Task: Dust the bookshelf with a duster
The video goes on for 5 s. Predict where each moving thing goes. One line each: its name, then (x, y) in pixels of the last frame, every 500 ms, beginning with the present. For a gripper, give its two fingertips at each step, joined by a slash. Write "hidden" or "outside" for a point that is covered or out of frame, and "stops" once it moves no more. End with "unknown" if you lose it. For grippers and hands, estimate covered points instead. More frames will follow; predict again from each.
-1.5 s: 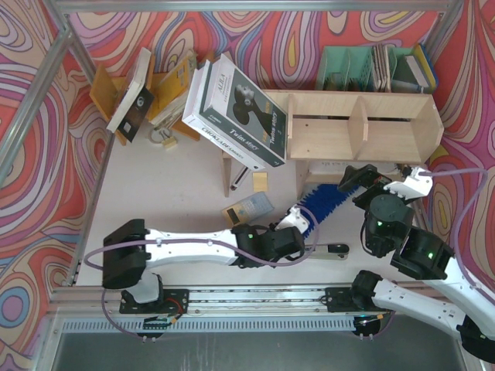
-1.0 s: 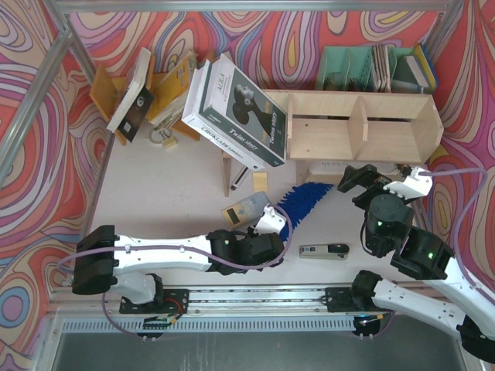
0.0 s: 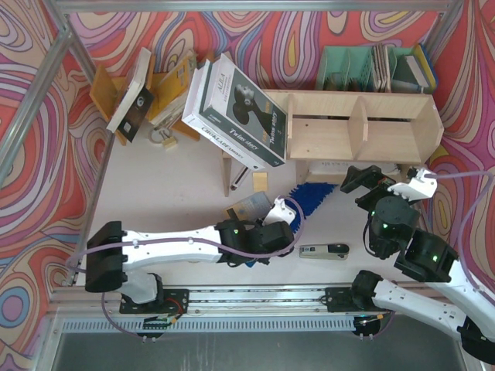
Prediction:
blue fluffy duster: (299, 209) (313, 210) (327, 211) (340, 213) (341, 216) (340, 217) (335, 214) (334, 211) (340, 210) (342, 210) (345, 204)
robot's left gripper: (264, 246)/(270, 250) (265, 251)/(271, 256) (279, 242)/(285, 248) (296, 244)/(301, 250) (293, 249)/(297, 255) (292, 251)/(296, 258) (286, 249)/(291, 255) (291, 239)/(296, 245) (294, 243)/(299, 249) (295, 240)/(300, 246) (298, 236)/(303, 241)

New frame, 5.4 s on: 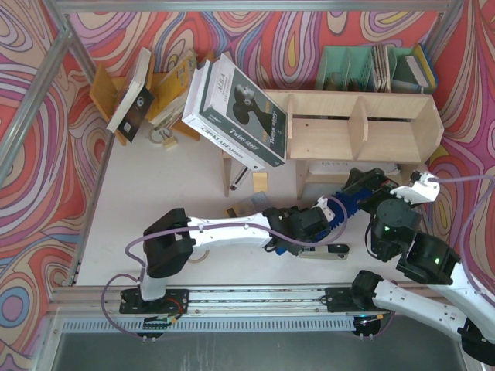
blue fluffy duster: (343, 207) (336, 220) (333, 225) (350, 221) (352, 225) (342, 227) (329, 225) (314, 223) (295, 224) (280, 231) (263, 235)
robot's left gripper: (295, 240)/(299, 246) (286, 251)/(291, 257) (278, 255)/(283, 262) (303, 249)/(307, 257) (303, 244)/(307, 251) (297, 252)/(300, 258) (292, 244)/(296, 251) (265, 252)/(269, 259) (245, 259)/(249, 265) (237, 267)/(242, 274) (218, 279)/(224, 285)

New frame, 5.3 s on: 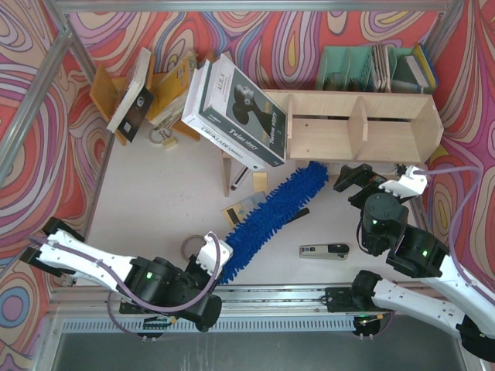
blue fluffy duster: (254, 236) (237, 228) (218, 216) (219, 210) (227, 204) (244, 196) (262, 188) (269, 187) (266, 191) (263, 195) (257, 199)
robot's left gripper: (211, 277)/(217, 283) (195, 279)/(202, 284) (188, 267)/(195, 270) (193, 260)/(201, 263) (212, 250)/(219, 252) (207, 240)/(215, 241) (237, 233)/(245, 236) (242, 232)/(250, 235) (225, 238)/(233, 240) (241, 242)/(248, 245) (236, 253)/(243, 257)
robot's right gripper: (346, 167)/(373, 181) (345, 167)/(373, 181) (342, 167)/(371, 181) (341, 168)/(369, 182) (342, 170)/(369, 184) (342, 171)/(369, 185) (344, 172)/(371, 186) (346, 173)/(373, 188) (344, 173)/(371, 187) stops

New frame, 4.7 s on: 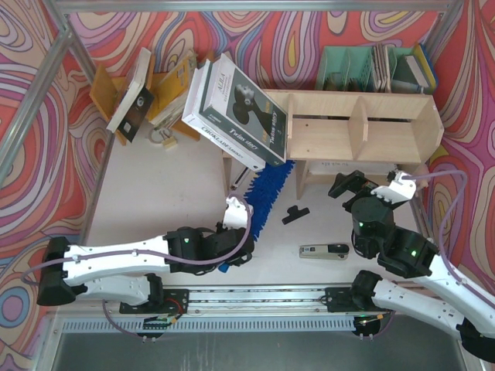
blue fluffy duster: (261, 198) (255, 200) (249, 203) (251, 211) (248, 220) (245, 229) (249, 223) (252, 228) (253, 223) (253, 224) (245, 220)
robot's left gripper: (237, 247)/(245, 250) (234, 254)/(241, 257) (224, 247)/(231, 251) (227, 259)/(233, 263) (223, 254)/(229, 258) (212, 272)/(219, 276) (220, 265)/(227, 270) (224, 271)/(230, 276) (226, 267)/(233, 271) stops

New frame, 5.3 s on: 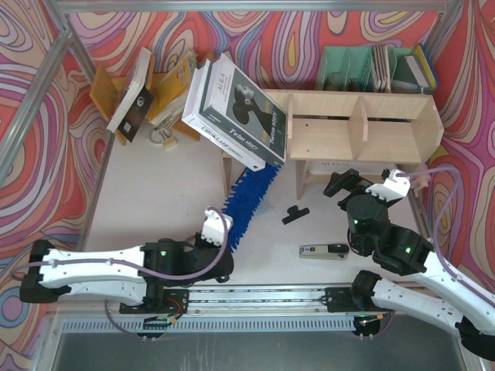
blue fluffy duster: (239, 209) (230, 205) (229, 202) (228, 194) (235, 199) (230, 196) (236, 197) (232, 197) (228, 199) (229, 203) (230, 207)
robot's left gripper: (217, 253)/(224, 256) (207, 246)/(214, 248) (212, 256)/(219, 259) (208, 240)/(216, 242) (211, 256)/(218, 259) (207, 237)/(215, 240) (215, 253)/(222, 255) (210, 239)/(218, 241) (212, 258)/(219, 260) (218, 252)/(225, 256) (202, 251)/(209, 255)

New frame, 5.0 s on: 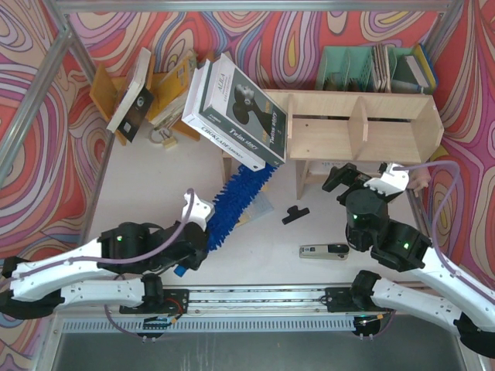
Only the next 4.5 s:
blue fluffy duster: (230, 207) (233, 218) (237, 222) (243, 224) (272, 220) (295, 213) (317, 206) (338, 201) (358, 197) (371, 196)
robot's left gripper: (201, 251)/(208, 255) (189, 264)/(195, 269) (197, 262)/(203, 270) (187, 257)/(191, 265) (220, 251)/(225, 259) (248, 231)/(253, 239) (263, 234)/(267, 241) (282, 231)/(286, 238) (308, 225)/(312, 233) (318, 221)/(322, 228)
robot's right gripper: (335, 168)/(364, 181) (337, 162)/(367, 176) (340, 161)/(370, 175) (342, 160)/(371, 175) (349, 152)/(378, 168) (351, 145)/(381, 161) (347, 150)/(377, 165) (348, 150)/(378, 165) (354, 150)/(384, 166) (360, 151)/(389, 168)

